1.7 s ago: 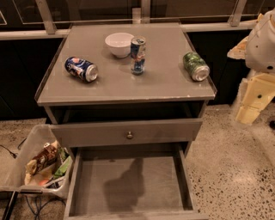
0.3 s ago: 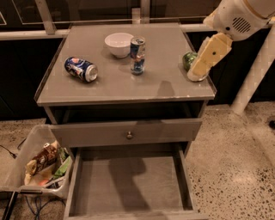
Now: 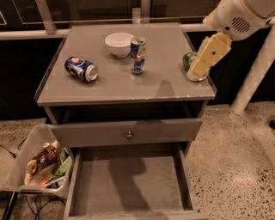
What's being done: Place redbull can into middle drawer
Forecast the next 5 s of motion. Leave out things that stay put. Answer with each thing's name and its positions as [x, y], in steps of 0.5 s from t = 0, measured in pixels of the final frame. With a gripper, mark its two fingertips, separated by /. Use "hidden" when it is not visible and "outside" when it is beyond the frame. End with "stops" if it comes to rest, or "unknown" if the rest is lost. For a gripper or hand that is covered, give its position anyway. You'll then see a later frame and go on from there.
blue and silver Red Bull can: [138, 55] [138, 55] [138, 55] [138, 55] [138, 55] [138, 55] [138, 55] [138, 55] [138, 55] [137, 55] [142, 49]
robot gripper with yellow fingers: [190, 78]/[203, 21] [180, 77]/[194, 25] [165, 77]/[181, 28] [148, 77]/[165, 31] [137, 77]/[155, 33] [134, 77]/[151, 35] [133, 72]/[146, 42] [134, 66]/[141, 48] [135, 63]/[140, 50] [135, 63]/[139, 50] [139, 58]/[144, 44]

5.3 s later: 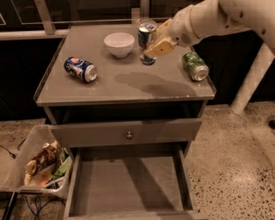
blue and silver Red Bull can: [147, 42] [165, 46] [183, 51] [185, 79] [184, 86] [181, 116] [178, 146] [169, 154] [163, 157] [153, 168] [148, 175]
robot gripper with yellow fingers: [144, 53]/[150, 37] [161, 60]/[167, 41] [178, 67]/[185, 46] [180, 93]/[186, 74] [179, 100]/[186, 80] [176, 129]/[184, 110] [173, 158]/[182, 139] [164, 163]/[173, 146] [159, 166]/[167, 149] [150, 177]/[157, 161] [144, 184]/[152, 168]

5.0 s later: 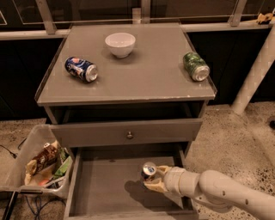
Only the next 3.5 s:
blue and silver Red Bull can: [148, 175] [143, 176] [140, 178] [139, 178] [139, 177] [139, 176] [140, 174] [140, 174]
robot gripper with yellow fingers: [144, 184]/[152, 168] [139, 184]/[147, 169] [136, 184]/[144, 170] [135, 184]/[143, 170] [135, 183]/[143, 170] [135, 183]/[144, 169] [136, 183]/[147, 165] [134, 193]/[153, 159]

